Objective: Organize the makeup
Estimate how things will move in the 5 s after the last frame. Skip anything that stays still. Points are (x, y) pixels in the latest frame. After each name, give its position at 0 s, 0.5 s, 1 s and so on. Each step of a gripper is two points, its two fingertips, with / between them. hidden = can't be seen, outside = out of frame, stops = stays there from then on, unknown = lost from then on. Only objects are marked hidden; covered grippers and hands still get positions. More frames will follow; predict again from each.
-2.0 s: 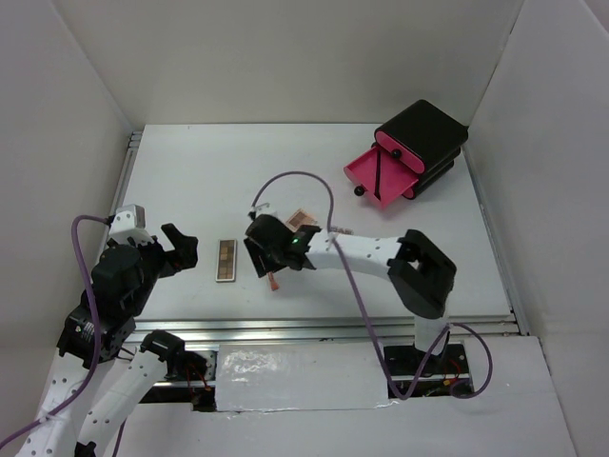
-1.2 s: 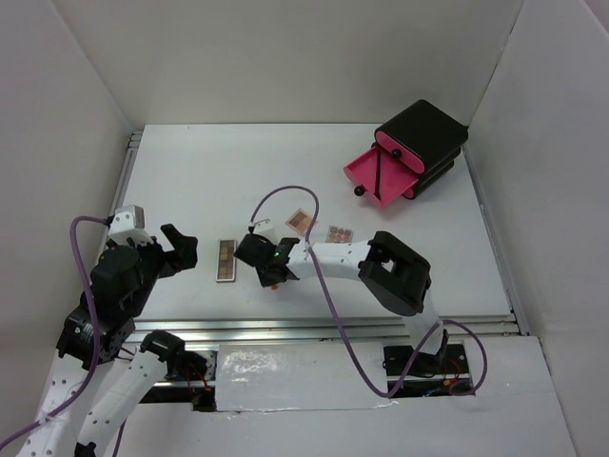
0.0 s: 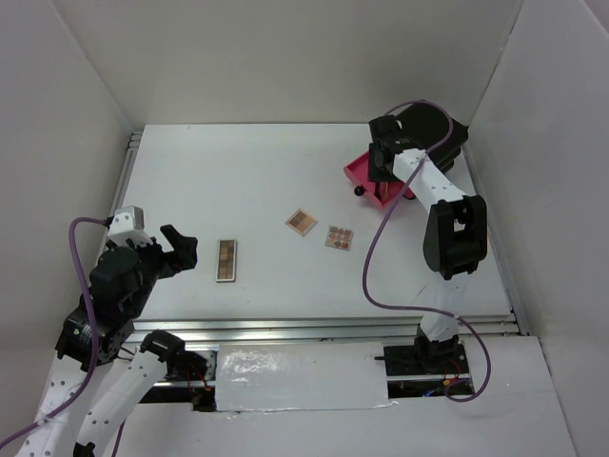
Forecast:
orange makeup brush: (386, 179) hidden (389, 171) (395, 167) hidden hidden hidden hidden hidden hidden hidden
pink drawer with black knob: (382, 176) (383, 175) (387, 171) (393, 166) (398, 161) stops
robot's right gripper: (376, 180)/(388, 181) (350, 195)/(350, 195) (370, 197)/(370, 197) (383, 186)/(383, 186) (400, 181)/(400, 181) (407, 172)/(407, 172) (399, 176)/(400, 175) (372, 193)/(387, 181) (377, 184)/(387, 173) (388, 177)/(393, 171) (384, 179)/(389, 174)

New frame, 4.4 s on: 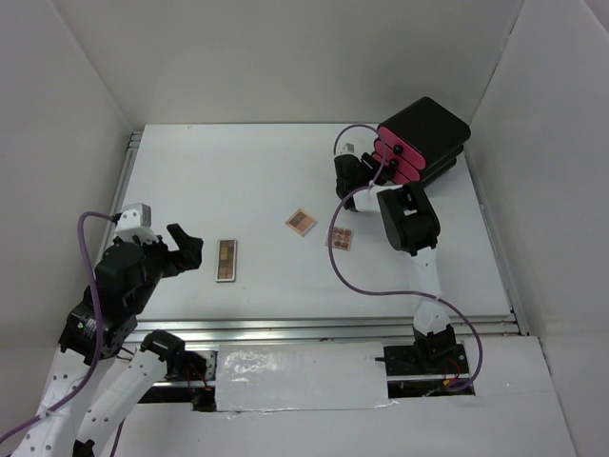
pink drawer with black knob: (396, 174) (394, 175) (390, 177) (383, 180) stops
long eyeshadow palette: (226, 260) (226, 260) (226, 260) (226, 260) (226, 260) (226, 260) (226, 260) (226, 260) (231, 259) (262, 249) (279, 259)
robot's left gripper: (166, 244)/(200, 239) (166, 244)/(200, 239) (166, 245)/(200, 239) (166, 245)/(199, 239) (166, 244)/(200, 239) (176, 244)/(210, 238) (204, 252)/(234, 245) (208, 262)/(237, 257) (215, 260)/(234, 256) (257, 237)/(277, 227) (271, 259)/(292, 251)
robot's right gripper: (385, 180)/(394, 170) (387, 178)/(391, 172) (374, 187)/(379, 182) (365, 195)/(370, 190) (354, 199)/(366, 189) (324, 191)/(358, 184) (300, 278)/(327, 266) (303, 295)/(324, 279) (302, 305)/(321, 291) (280, 298)/(294, 291) (280, 270)/(287, 267)

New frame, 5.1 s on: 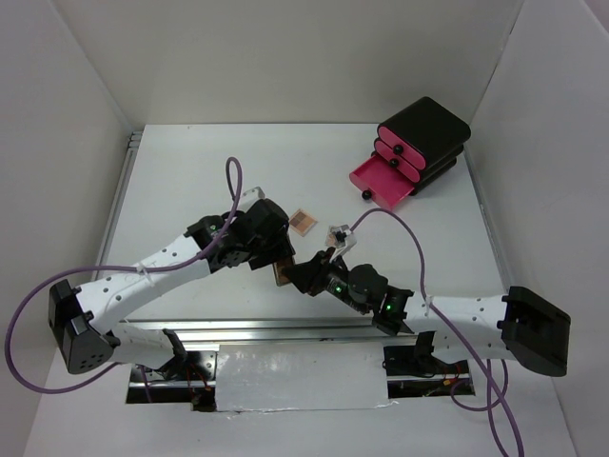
long eyeshadow palette: (281, 263) (282, 264) (300, 238) (354, 174) (381, 171) (379, 175) (377, 178) (375, 182) stops
robot's left gripper: (271, 259)/(291, 250) (265, 259)/(297, 247) (249, 227)/(282, 211) (199, 247)/(234, 245) (199, 258)/(232, 264) (204, 258)/(236, 266) stops
robot's right gripper: (282, 268)/(287, 267) (284, 268)/(286, 268) (297, 259)/(299, 259) (358, 165)/(361, 166) (381, 178)/(384, 178) (380, 184)/(383, 183) (381, 187)/(384, 186) (379, 187)/(384, 185) (378, 182)/(389, 179) (378, 187)/(378, 187) (370, 191)/(370, 191)

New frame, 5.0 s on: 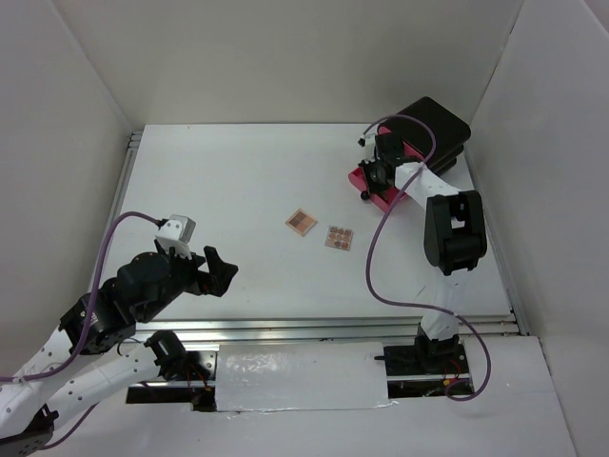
robot's right gripper: (369, 190)/(369, 190) (375, 191)/(375, 191) (374, 185)/(374, 185) (378, 179)/(378, 179) (375, 181)/(375, 181) (377, 184)/(377, 184) (379, 182)/(379, 182) (385, 183)/(385, 183) (379, 187)/(379, 187) (375, 188)/(376, 188) (345, 166)/(375, 161)

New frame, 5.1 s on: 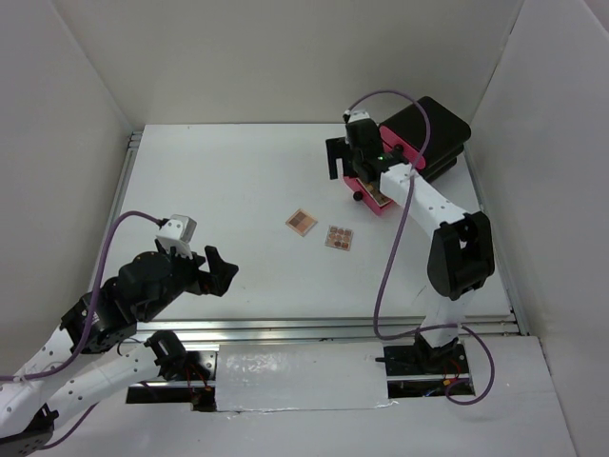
clear palette with round pans: (339, 238) (339, 238) (339, 238) (338, 236) (340, 221) (372, 176) (369, 178) (378, 176) stops
robot's right gripper: (336, 170)/(366, 165) (322, 224)/(351, 228) (325, 231)/(353, 238) (330, 235)/(351, 240) (325, 210)/(347, 215) (363, 170)/(382, 182) (360, 167)/(380, 182) (360, 164)/(383, 181) (293, 192)/(321, 188) (292, 216)/(314, 200) (288, 228)/(308, 211)

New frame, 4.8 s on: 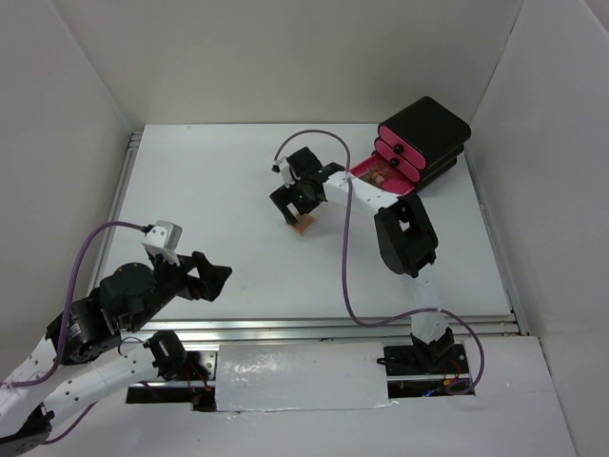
pink drawer with black knob: (378, 184) (378, 184) (378, 184) (378, 184) (378, 184) (378, 184) (378, 184) (378, 184) (378, 184) (381, 181) (391, 175)
long eyeshadow palette: (374, 189) (374, 189) (374, 189) (374, 189) (374, 189) (374, 189) (374, 189) (374, 189) (374, 189) (376, 186) (387, 178)
square peach eyeshadow palette: (302, 222) (302, 222) (305, 227) (347, 200) (373, 192) (380, 192) (382, 193) (382, 193) (382, 193) (384, 190) (395, 182)
robot's right gripper: (288, 223)/(309, 206) (292, 232)/(311, 217) (298, 235)/(314, 224) (328, 199)/(349, 196) (364, 190)/(385, 193) (372, 186)/(392, 191) (370, 183)/(397, 192) (359, 187)/(382, 191) (353, 215)/(353, 215) (373, 204)/(373, 204) (380, 193)/(380, 193)

